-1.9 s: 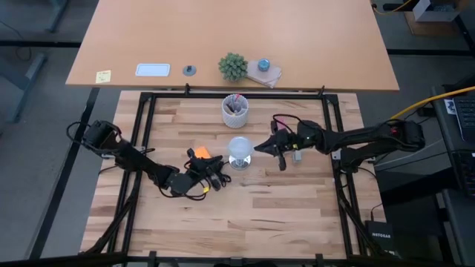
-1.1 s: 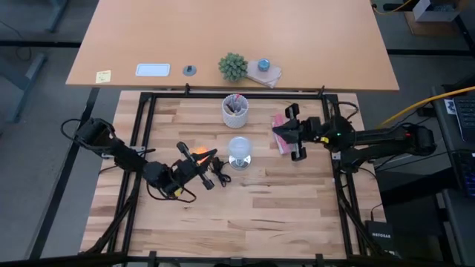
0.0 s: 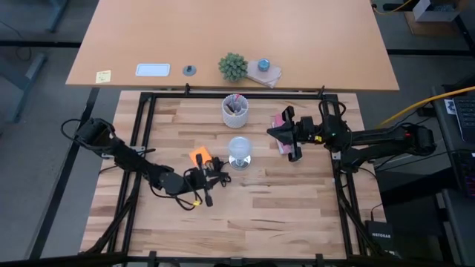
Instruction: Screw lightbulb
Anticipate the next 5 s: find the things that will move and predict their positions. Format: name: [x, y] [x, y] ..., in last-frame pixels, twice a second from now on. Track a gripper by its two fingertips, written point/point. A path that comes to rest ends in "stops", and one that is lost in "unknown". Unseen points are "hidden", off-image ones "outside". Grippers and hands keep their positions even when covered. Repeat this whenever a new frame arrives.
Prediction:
white lightbulb: [240, 148] [240, 148] [240, 148] [240, 148] [242, 151] [245, 154] [244, 157] stops
chrome lamp base: [240, 159] [240, 159] [240, 159] [240, 159] [240, 163] [240, 167] stops
bundled black power cord: [220, 173] [220, 173] [220, 173] [220, 173] [223, 179] [226, 187] [233, 191] stops
robot's left gripper: [228, 174]/[228, 174] [233, 152]/[233, 152] [234, 133]/[234, 133] [233, 136]/[233, 136] [234, 142]/[234, 142] [234, 149]/[234, 149] [232, 146]/[232, 146] [234, 149]/[234, 149] [234, 153]/[234, 153] [233, 158]/[233, 158] [232, 167]/[232, 167]
robot's right gripper: [268, 130]/[268, 130] [264, 138]/[263, 135] [256, 153]/[256, 153] [251, 153]/[251, 153] [252, 150]/[252, 150] [252, 146]/[252, 146] [251, 144]/[251, 144] [255, 172]/[255, 172] [252, 165]/[252, 165] [252, 161]/[252, 161] [253, 150]/[253, 150]

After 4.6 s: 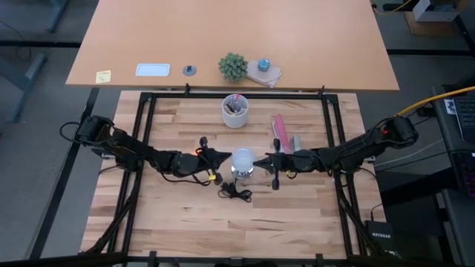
robot's left gripper: [232, 159]/[232, 159] [232, 168]/[232, 168] [233, 162]/[233, 162] [230, 148]/[230, 148] [232, 154]/[232, 154] [232, 165]/[232, 165] [233, 163]/[233, 163] [230, 155]/[230, 155] [230, 146]/[230, 146] [232, 150]/[232, 150] [231, 156]/[231, 156]
robot's right gripper: [252, 160]/[252, 160] [254, 150]/[254, 150] [254, 146]/[254, 146] [255, 167]/[255, 167] [254, 163]/[254, 163] [254, 153]/[254, 153] [254, 147]/[254, 147] [256, 155]/[256, 155] [255, 165]/[255, 165] [253, 160]/[253, 160] [254, 156]/[254, 156]

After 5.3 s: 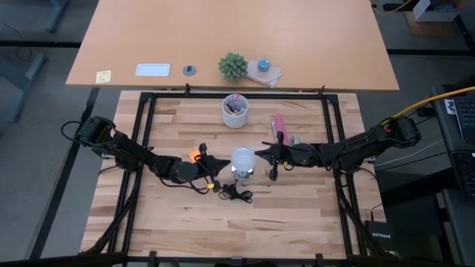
robot's left gripper: [231, 161]/[231, 161] [231, 161]/[231, 161] [229, 165]/[229, 165] [224, 183]/[224, 184] [222, 176]/[225, 183] [230, 170]/[233, 177] [232, 161]/[236, 169] [240, 164]/[244, 172] [243, 158]/[247, 166] [244, 155]/[248, 163] [244, 156]/[248, 162]

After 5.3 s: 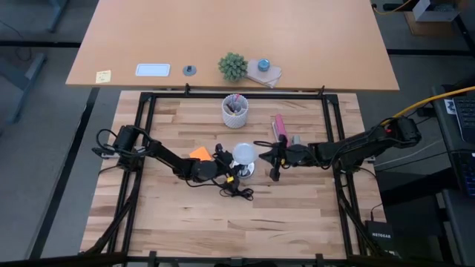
white lightbulb: [244, 154] [244, 149] [243, 148] [242, 147] [240, 146] [238, 146] [237, 146] [236, 145] [235, 144] [236, 146] [236, 149]
chrome lamp base: [243, 168] [244, 163] [243, 160] [242, 160] [240, 161] [238, 161] [237, 161] [237, 161] [236, 161] [237, 163] [236, 165]
bundled black power cord: [237, 192] [238, 188] [238, 186] [234, 185] [227, 183] [224, 182] [223, 182] [222, 182] [221, 182] [219, 183] [216, 185]
robot's left gripper: [244, 155]/[248, 161] [245, 151]/[248, 157] [244, 149]/[248, 155] [244, 149]/[247, 155] [239, 149]/[243, 154] [237, 150]/[242, 155] [237, 151]/[242, 156] [237, 152]/[242, 156] [237, 151]/[241, 154] [236, 150]/[241, 154] [236, 154]/[241, 158]
robot's right gripper: [259, 156]/[259, 156] [260, 153]/[260, 152] [255, 157]/[255, 157] [244, 168]/[244, 167] [240, 170]/[240, 169] [242, 168]/[242, 168] [249, 159]/[249, 159] [244, 166]/[244, 166] [241, 168]/[241, 168] [249, 155]/[249, 155] [249, 155]/[249, 155]

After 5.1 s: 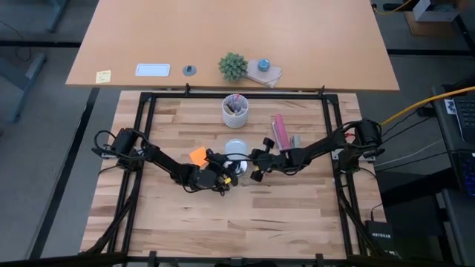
bundled black power cord: [216, 185] [216, 185] [216, 185] [216, 185] [216, 185] [216, 185] [215, 184] [212, 179] [209, 174] stops
robot's right gripper: [249, 156]/[249, 156] [247, 159]/[247, 159] [256, 156]/[256, 156] [271, 151]/[271, 151] [254, 157]/[254, 157] [247, 163]/[247, 162] [246, 165]/[246, 165] [240, 169]/[240, 169] [245, 163]/[245, 163] [248, 160]/[248, 159] [249, 162]/[249, 162]

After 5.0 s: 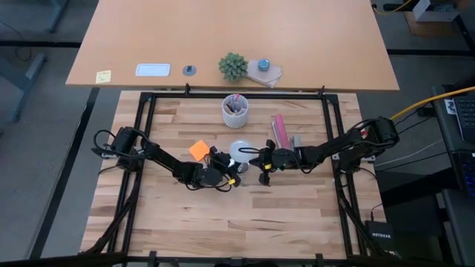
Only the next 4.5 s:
robot's left gripper: [238, 154]/[243, 159] [238, 154]/[243, 160] [236, 152]/[244, 162] [230, 152]/[239, 161] [230, 153]/[239, 162] [235, 153]/[242, 160] [235, 154]/[242, 161] [237, 158]/[242, 164] [234, 157]/[240, 164] [225, 153]/[232, 159]
robot's right gripper: [249, 162]/[249, 162] [250, 162]/[250, 162] [251, 161]/[251, 161] [252, 161]/[252, 161] [253, 159]/[253, 159] [252, 156]/[252, 156] [249, 152]/[249, 152] [250, 146]/[250, 146] [250, 146]/[251, 146] [255, 153]/[255, 153]

